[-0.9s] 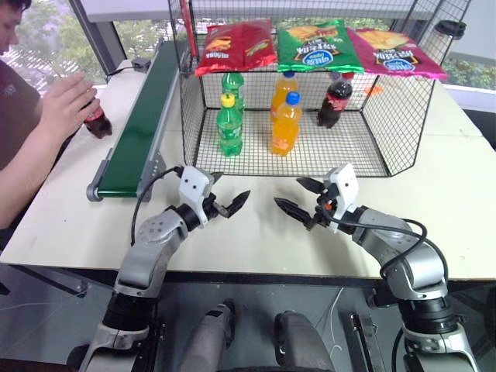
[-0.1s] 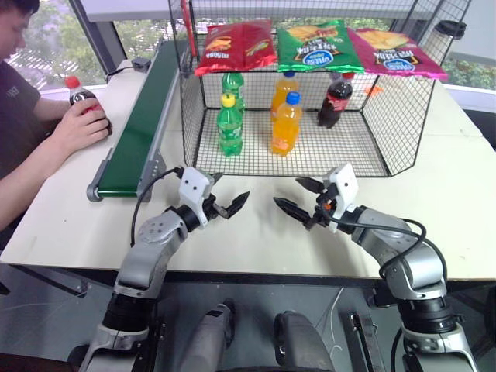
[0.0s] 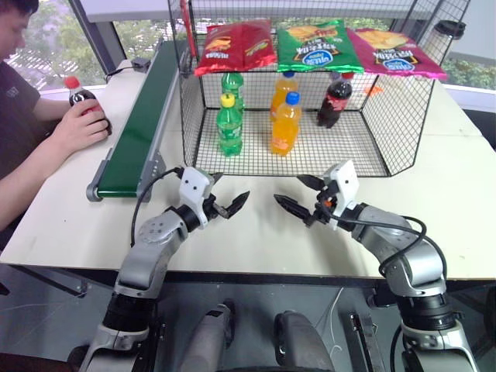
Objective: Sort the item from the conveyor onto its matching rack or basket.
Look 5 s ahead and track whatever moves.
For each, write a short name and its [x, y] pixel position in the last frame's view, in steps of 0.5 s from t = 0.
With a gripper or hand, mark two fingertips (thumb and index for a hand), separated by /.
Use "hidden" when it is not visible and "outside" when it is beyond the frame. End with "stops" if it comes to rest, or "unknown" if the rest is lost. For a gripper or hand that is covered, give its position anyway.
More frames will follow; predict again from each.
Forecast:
cola bottle with red cap: [91, 108] [91, 108] [91, 108] [140, 61] [155, 52] [146, 68] [138, 89] [125, 115] [110, 142] [119, 126] [201, 145]
left gripper: [224, 173]/[250, 191] [223, 173]/[250, 191] [222, 175]/[248, 194] [222, 176]/[248, 194] [220, 174]/[247, 193] [166, 158]/[201, 165] [110, 153]/[151, 153] [105, 157]/[146, 158] [107, 160]/[143, 161] [121, 141]/[156, 144] [198, 159]/[227, 174]
right gripper: [274, 195]/[296, 176] [274, 193]/[297, 174] [275, 194]/[298, 175] [274, 194]/[297, 176] [266, 194]/[287, 171] [255, 192]/[273, 163] [246, 192]/[263, 158] [246, 190]/[263, 157] [248, 190]/[266, 157] [249, 190]/[267, 158] [251, 177]/[272, 144]
human hand on the left: [84, 105]/[98, 102] [84, 106]/[99, 103] [85, 107]/[101, 104] [134, 58]/[151, 53] [40, 100]/[57, 108] outside outside outside outside outside outside
human hand on the right: outside outside outside outside [64, 132]/[79, 132] [57, 154]/[66, 152] [35, 167]/[41, 166] [31, 175]/[36, 177] stops

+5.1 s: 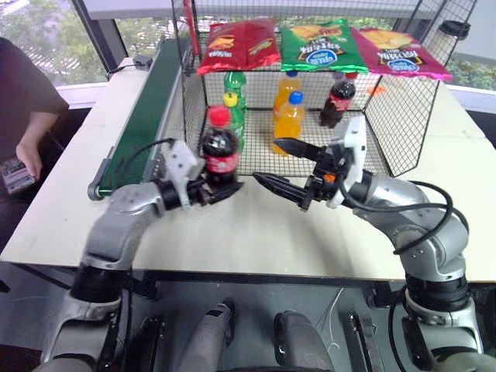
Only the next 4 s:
cola bottle with red cap: [221, 151] [268, 178] [268, 177] [269, 173] [318, 140] [340, 133] [344, 130] stops
left gripper: [217, 165]/[244, 183] [265, 189]/[285, 210] [262, 177]/[286, 206] [260, 167]/[287, 202] [245, 160]/[268, 188] [244, 153]/[269, 178] [246, 153]/[272, 177] [242, 158]/[268, 181] [230, 172]/[256, 191]
right gripper: [252, 174]/[273, 140] [255, 168]/[276, 136] [259, 160]/[274, 138] [263, 153]/[274, 139] [315, 118]/[327, 107] [337, 112]/[353, 104] [340, 108]/[363, 101] [338, 114]/[370, 109] [334, 157]/[367, 149]
human hand on the right: [34, 175]/[40, 177] [30, 177]/[36, 180] [30, 177]/[36, 180] [30, 177]/[36, 181] [36, 174]/[41, 177] [37, 174]/[41, 177] [43, 169]/[49, 170] [51, 163]/[57, 162] [51, 160]/[57, 160]

